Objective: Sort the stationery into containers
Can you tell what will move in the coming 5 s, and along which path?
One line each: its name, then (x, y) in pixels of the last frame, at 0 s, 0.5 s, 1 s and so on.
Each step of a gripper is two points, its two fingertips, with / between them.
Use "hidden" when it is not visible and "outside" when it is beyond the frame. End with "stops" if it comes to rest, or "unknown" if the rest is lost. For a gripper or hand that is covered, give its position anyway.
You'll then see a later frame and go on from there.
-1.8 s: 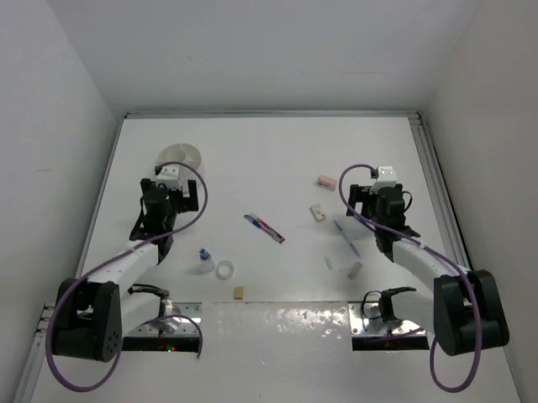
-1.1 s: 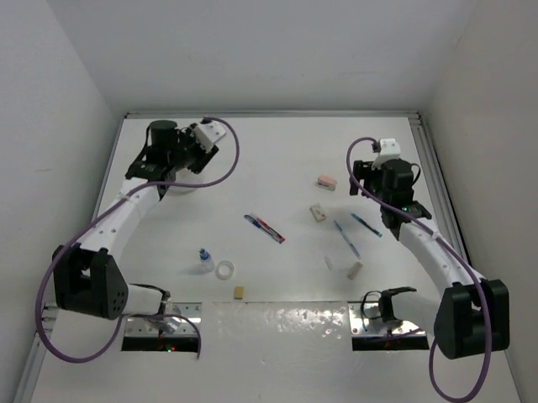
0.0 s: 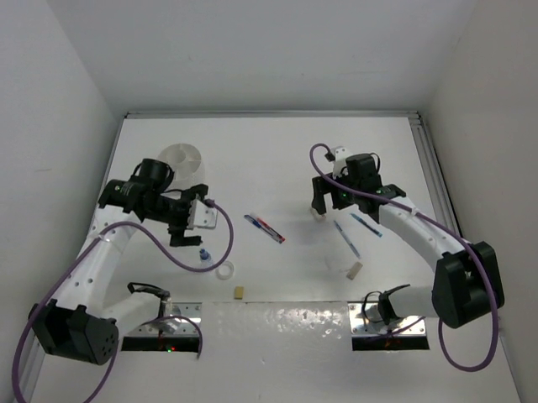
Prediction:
clear bottle with blue cap: (206, 260) (206, 260) hidden hidden hidden (168, 152) (172, 157) (176, 161) hidden hidden (178, 157)
robot's left gripper: (208, 208)/(203, 242) (210, 238)/(200, 267) (211, 243)/(204, 265) (206, 253)/(203, 262) (203, 211)/(206, 220) (150, 128)/(160, 130) (164, 140)/(173, 144) (172, 150)/(180, 153) (168, 142)/(189, 150) (238, 177)/(241, 187) (261, 220)/(259, 225)
robot's right gripper: (314, 204)/(339, 194) (307, 214)/(331, 202) (313, 214)/(338, 201) (320, 214)/(347, 201) (322, 210)/(349, 198) (308, 194)/(335, 184) (308, 196)/(334, 185) (308, 197)/(335, 187) (310, 198)/(336, 188) (319, 202)/(326, 199) (329, 211)/(343, 210)

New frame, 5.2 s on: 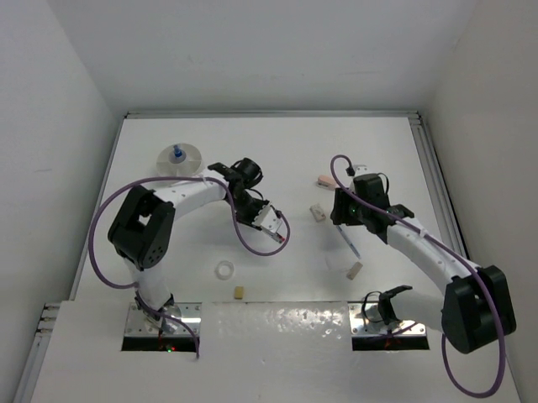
blue ballpoint pen: (262, 228) (262, 228) hidden hidden hidden hidden (251, 230) (236, 170) (197, 149) (188, 154) (192, 157)
robot's left gripper: (262, 223)/(258, 229) (264, 224)/(259, 232) (263, 228)/(259, 234) (264, 229)/(260, 235) (266, 229)/(260, 236) (261, 236)/(258, 238) (254, 232)/(253, 234) (239, 169)/(240, 171) (199, 133)/(201, 135) (195, 146)/(197, 148) (194, 151)/(198, 154)
robot's right gripper: (332, 215)/(347, 215) (333, 217)/(348, 217) (333, 218)/(349, 217) (334, 219)/(350, 218) (338, 217)/(355, 216) (344, 217)/(363, 214) (347, 215)/(366, 212) (334, 204)/(352, 201) (320, 183)/(337, 180) (316, 174)/(332, 171) (318, 178)/(335, 175)

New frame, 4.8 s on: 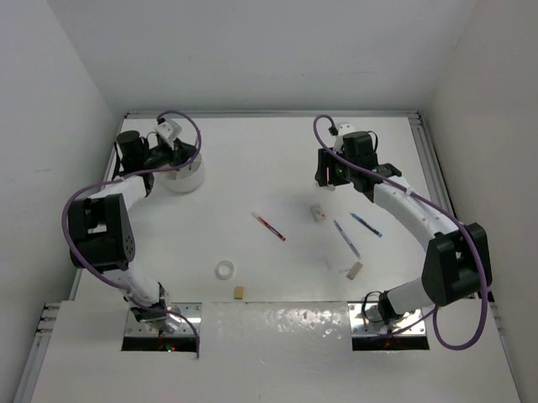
red pen: (268, 227) (268, 227) (268, 227) (268, 227) (270, 225) (257, 206) (210, 152) (201, 145) (197, 152) (199, 162) (199, 164)
robot's left gripper: (195, 148)/(197, 149) (193, 150)/(203, 161) (245, 156)/(245, 181) (275, 221)/(266, 241) (272, 227)/(270, 231) (260, 211)/(259, 213) (204, 144)/(205, 146) (197, 140)/(198, 142) (195, 153)/(197, 154) (191, 145)/(202, 156) (226, 198)/(221, 216)
robot's right gripper: (317, 176)/(334, 174) (319, 179)/(336, 176) (319, 185)/(342, 178) (320, 203)/(344, 195) (324, 206)/(348, 198) (327, 200)/(351, 193) (319, 185)/(341, 183) (314, 174)/(336, 172) (314, 174)/(336, 172) (313, 174)/(335, 173) (325, 188)/(343, 187)

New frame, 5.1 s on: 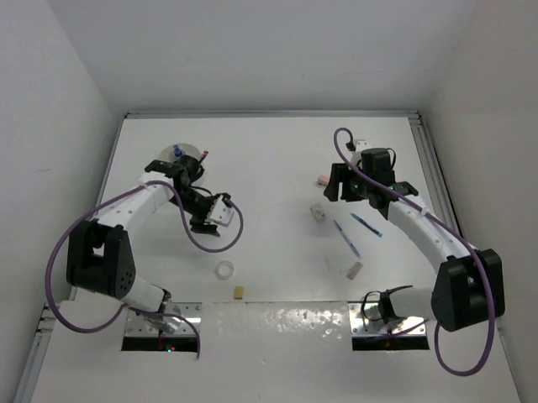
robot's left gripper: (228, 219)/(220, 236) (231, 255)/(226, 266) (231, 259)/(227, 269) (227, 248)/(227, 250) (165, 167)/(168, 168) (151, 147)/(153, 149) (167, 150)/(169, 152) (168, 160)/(170, 162) (166, 162)/(167, 164) (165, 157)/(168, 166) (157, 152)/(162, 165)
robot's right gripper: (325, 192)/(344, 191) (325, 215)/(344, 212) (332, 217)/(352, 215) (335, 218)/(356, 216) (324, 208)/(344, 205) (321, 199)/(340, 196) (322, 199)/(341, 197) (322, 203)/(341, 201) (320, 197)/(340, 194) stops

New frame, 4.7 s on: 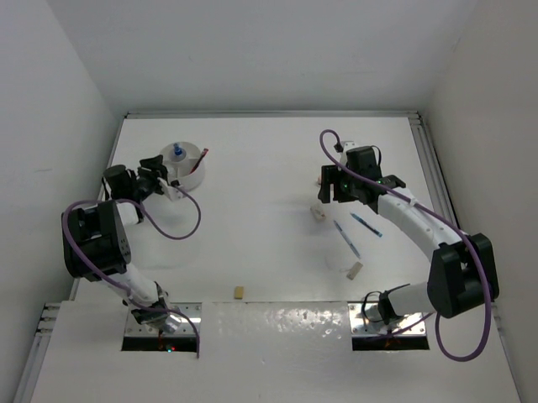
robot's left gripper: (162, 157)/(166, 168) (154, 149)/(161, 164) (158, 147)/(166, 162) (154, 141)/(163, 148) (157, 156)/(162, 158) (152, 141)/(159, 142) (147, 130)/(156, 131) (193, 151)/(202, 157) stops
robot's right gripper: (320, 196)/(340, 194) (319, 195)/(339, 193) (322, 197)/(343, 195) (325, 196)/(340, 194) (327, 198)/(341, 198) (324, 195)/(337, 195) (342, 212)/(351, 213) (339, 236)/(354, 234) (320, 254)/(330, 249) (323, 262)/(332, 258) (329, 262)/(330, 262)

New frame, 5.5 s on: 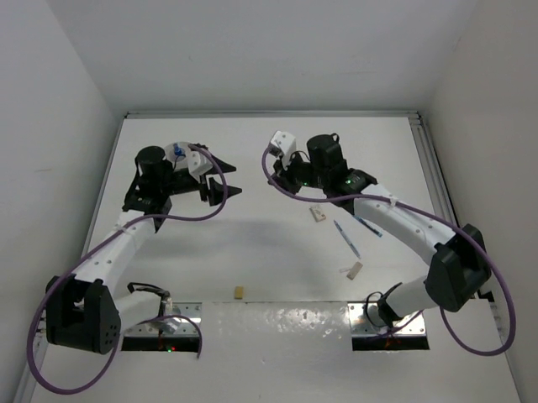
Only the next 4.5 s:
small white eraser: hidden (241, 183) (245, 192) (257, 185) (271, 140) stops
robot's left gripper: (236, 169)/(241, 188) (239, 173)/(241, 185) (237, 178)/(238, 201) (236, 179)/(236, 200) (227, 166)/(237, 186) (245, 148)/(257, 165) (255, 142)/(265, 155) (261, 144)/(269, 155) (265, 142)/(270, 149) (267, 143)/(269, 146)
robot's right gripper: (270, 179)/(271, 178) (243, 184)/(243, 183) (245, 192)/(245, 190) (253, 195)/(253, 193) (274, 135)/(275, 135) (271, 136)/(272, 137) (270, 139)/(270, 139) stops

